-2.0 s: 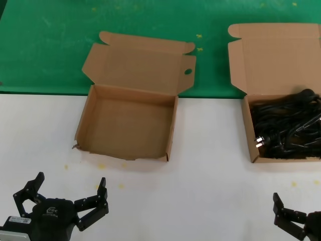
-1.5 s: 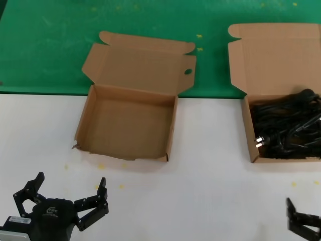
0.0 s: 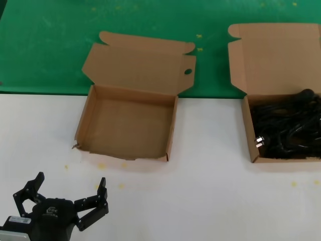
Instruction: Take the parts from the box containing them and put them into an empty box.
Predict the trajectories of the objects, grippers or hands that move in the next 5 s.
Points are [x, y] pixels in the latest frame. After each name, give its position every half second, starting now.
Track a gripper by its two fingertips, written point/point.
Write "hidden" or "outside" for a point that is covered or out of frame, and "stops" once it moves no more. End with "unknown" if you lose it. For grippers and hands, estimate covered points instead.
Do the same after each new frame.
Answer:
bundled black power cord: [293, 139] [293, 139] [295, 139] [303, 142] [311, 155] [311, 155] [307, 154] [304, 151] [300, 149] [294, 143] [255, 127]
cardboard box of cords: [285, 93] [285, 93] [284, 95] [280, 102] [280, 109] [280, 109] [279, 108] [278, 105] [275, 102] stops
pile of black power cords: [290, 126] [290, 126] [290, 127] [291, 135] [295, 142] [295, 142] [294, 141] [292, 139] [290, 137] stops
right gripper: outside outside outside [307, 147]/[316, 126] [312, 148]/[315, 141] [312, 148]/[315, 141] [308, 146]/[310, 140] [304, 144]/[306, 138] [299, 142]/[301, 135] [294, 139]/[296, 133] [255, 124]/[257, 118]

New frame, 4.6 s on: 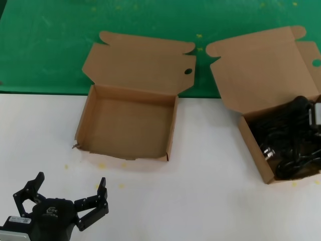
bundled black power cord: [293, 142] [245, 124] [198, 106] [150, 87] [123, 88] [102, 101] [116, 120] stops
right gripper: [293, 139]/[295, 132] [246, 121]/[247, 114] [199, 103]/[200, 97] [151, 85]/[152, 79] [125, 86]/[126, 80] [105, 98]/[107, 89] [130, 108]/[139, 83] [176, 110]/[197, 79] [221, 112]/[256, 76] [245, 117]/[288, 79] [238, 126]/[283, 91]

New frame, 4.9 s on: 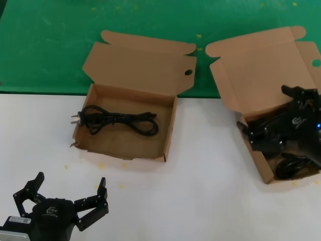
right gripper: [238, 123]/[283, 88] [236, 136]/[284, 104] [243, 152]/[295, 128] [257, 170]/[312, 158] [270, 185]/[320, 179] [280, 195]/[320, 192] stops

